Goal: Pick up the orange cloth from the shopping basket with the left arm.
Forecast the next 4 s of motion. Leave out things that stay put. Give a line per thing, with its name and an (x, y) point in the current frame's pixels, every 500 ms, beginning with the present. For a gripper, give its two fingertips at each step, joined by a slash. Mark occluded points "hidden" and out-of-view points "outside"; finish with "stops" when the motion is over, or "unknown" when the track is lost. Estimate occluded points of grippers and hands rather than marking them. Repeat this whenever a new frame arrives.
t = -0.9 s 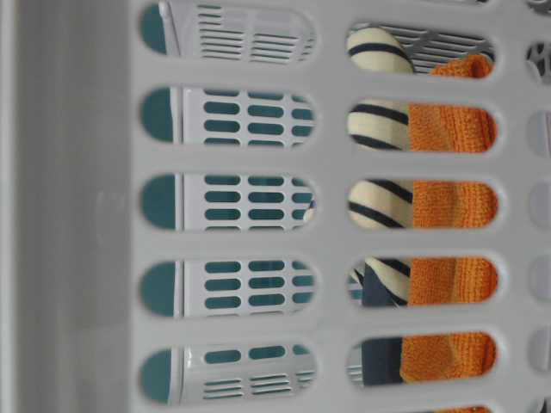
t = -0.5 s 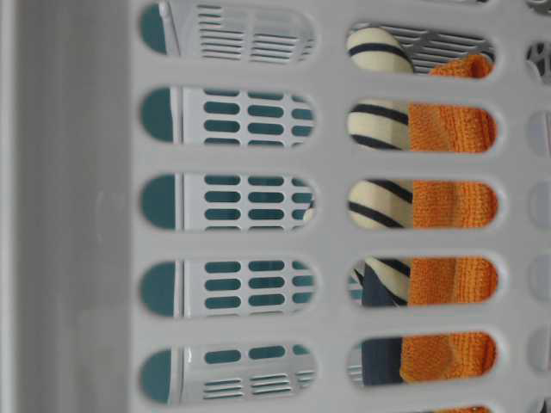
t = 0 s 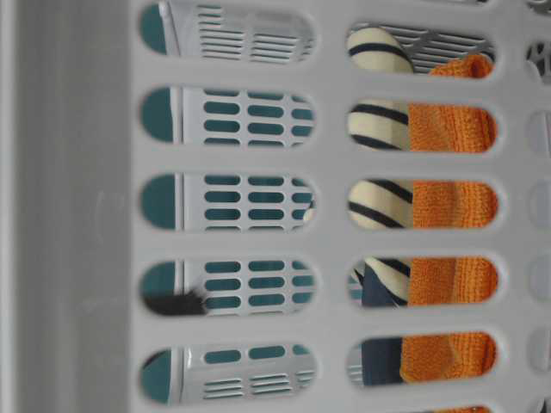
orange cloth: (455, 237) (455, 237) (456, 238) (380, 240) hidden hidden hidden hidden hidden
black and white gripper: (208, 302)/(196, 332) (384, 230)/(376, 261) (495, 218)/(490, 241) (405, 225)/(401, 243) outside outside outside outside outside

